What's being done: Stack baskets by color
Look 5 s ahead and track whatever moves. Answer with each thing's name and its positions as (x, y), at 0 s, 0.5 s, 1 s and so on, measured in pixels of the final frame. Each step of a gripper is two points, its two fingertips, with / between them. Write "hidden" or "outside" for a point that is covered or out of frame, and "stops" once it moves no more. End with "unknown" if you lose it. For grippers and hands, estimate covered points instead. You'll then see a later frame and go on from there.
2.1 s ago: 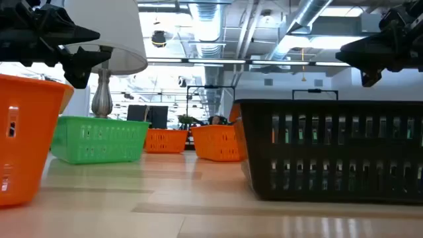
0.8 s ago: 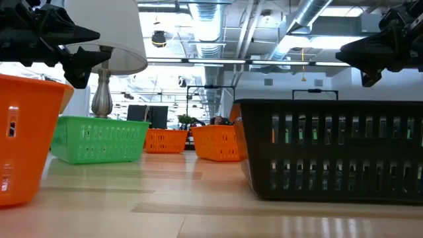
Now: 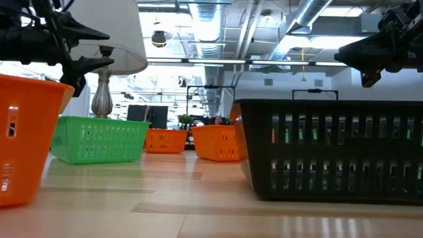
robot's left gripper: (113, 63)/(110, 42) (115, 67)/(115, 46) (113, 18)/outside (115, 35)/(123, 17) (121, 55)/(121, 46) (140, 108)/(132, 106) (145, 121)/(133, 120) (145, 121)/(130, 119) (166, 96)/(164, 92) (166, 28)/(172, 17) (138, 45)/(141, 36)
robot's right gripper: (341, 50)/(336, 58) (337, 37)/(334, 50) (341, 6)/(336, 19) (323, 11)/(327, 27) (316, 43)/(323, 56) (321, 52)/(327, 63) (325, 54)/(331, 65) (326, 56)/(333, 67) (313, 83)/(327, 90) (317, 118)/(333, 120) (315, 106)/(330, 113)

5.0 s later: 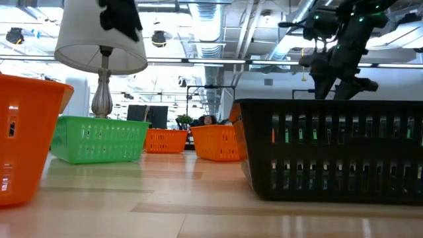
orange plastic basket: (221, 143) (221, 143) (221, 143) (222, 143) (223, 133) (219, 88) (180, 51) (171, 84) (174, 104) (169, 110) (166, 114)
robot's left gripper: (138, 45)/(141, 36) (182, 82)/(189, 75) (203, 122)/(212, 119) (198, 138)/(203, 137) (202, 130)/(202, 130) (185, 74)/(185, 74) (160, 47)/(160, 47) (150, 81)/(150, 81) (155, 100)/(155, 100) (149, 108)/(149, 108) (147, 113)/(147, 113)
robot's right gripper: (315, 106)/(330, 113) (330, 103)/(346, 111) (335, 101)/(351, 109) (333, 101)/(350, 109) (334, 101)/(349, 109) (332, 103)/(347, 109) stops

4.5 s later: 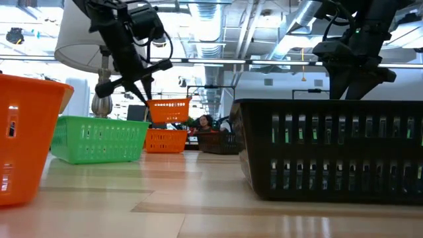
orange plastic basket: (169, 110) (166, 114) (163, 118) (159, 120) (158, 122) (162, 121) (165, 115) (163, 115) (159, 120) (157, 124) (157, 129)
robot's left gripper: (149, 108)/(149, 108) (147, 113)/(147, 113) (143, 115)/(143, 115) (141, 116)/(142, 116) (139, 117)/(139, 117) (143, 117)/(143, 117) (148, 112)/(148, 112) (136, 115)/(136, 115) (136, 116)/(136, 116) (134, 117)/(137, 116) (140, 111)/(152, 106)

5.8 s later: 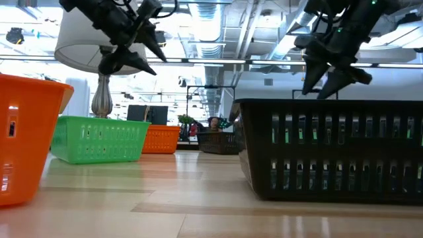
black plastic basket: hidden hidden hidden hidden hidden hidden hidden (255, 143) (255, 143) (255, 143) (250, 126)
robot's left gripper: (159, 73)/(168, 62) (188, 65)/(196, 51) (195, 59)/(203, 44) (190, 66)/(198, 52) (183, 74)/(192, 62) (182, 74)/(192, 62) (175, 81)/(185, 70) (189, 92)/(205, 74) (215, 126)/(235, 111) (222, 141)/(238, 132) (228, 137)/(229, 136)
robot's right gripper: (303, 94)/(317, 102) (348, 110)/(364, 113) (367, 122)/(380, 123) (318, 139)/(329, 142) (264, 85)/(272, 93) (339, 121)/(347, 120) (281, 124)/(288, 125) (291, 71)/(298, 75) (307, 40)/(314, 46) (312, 39)/(318, 45) (319, 39)/(325, 45)

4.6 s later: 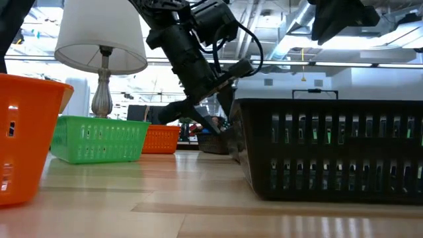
black plastic basket: (255, 143) (248, 121) (241, 99) (232, 99) (228, 121) (227, 127) (224, 130) (222, 134) (221, 138) (220, 141) (220, 141)
robot's left gripper: (223, 139)/(235, 133) (230, 134)/(230, 134) (229, 93)/(229, 93) (211, 93)/(211, 93) (208, 118)/(208, 118) (205, 121)/(205, 121) (203, 123)/(204, 122) (201, 124)/(207, 121) (203, 118)/(214, 111) (206, 96)/(220, 87) (190, 49)/(203, 38)
robot's right gripper: (314, 39)/(320, 45) (320, 40)/(326, 46) (340, 36)/(346, 41) (342, 28)/(349, 34) (342, 28)/(349, 34) (343, 28)/(349, 34) (344, 29)/(351, 35) (340, 32)/(347, 37) (324, 61)/(330, 62) (312, 106)/(317, 103) (300, 124)/(304, 121)

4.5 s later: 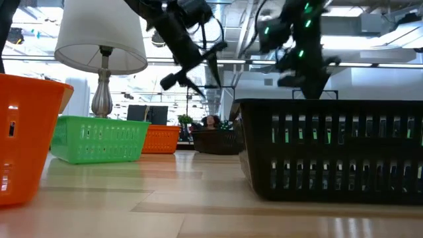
green plastic basket: (98, 139) (98, 139) (98, 139) (98, 139) (98, 139) (98, 139) (98, 139) (98, 139) (101, 139) (110, 139) (110, 139)
robot's left gripper: (206, 96)/(220, 87) (190, 49)/(203, 38) (168, 39)/(181, 28) (166, 31)/(179, 18) (165, 27)/(179, 13) (157, 33)/(171, 21) (129, 46)/(143, 39) (129, 63)/(130, 59) (124, 107)/(106, 106) (123, 137)/(112, 138) (158, 115)/(148, 116)
robot's right gripper: (312, 106)/(317, 103) (300, 124)/(304, 121) (294, 125)/(299, 123) (301, 135)/(305, 133) (301, 142)/(305, 141) (297, 141)/(301, 141) (237, 115)/(242, 120) (239, 28)/(241, 39) outside outside outside

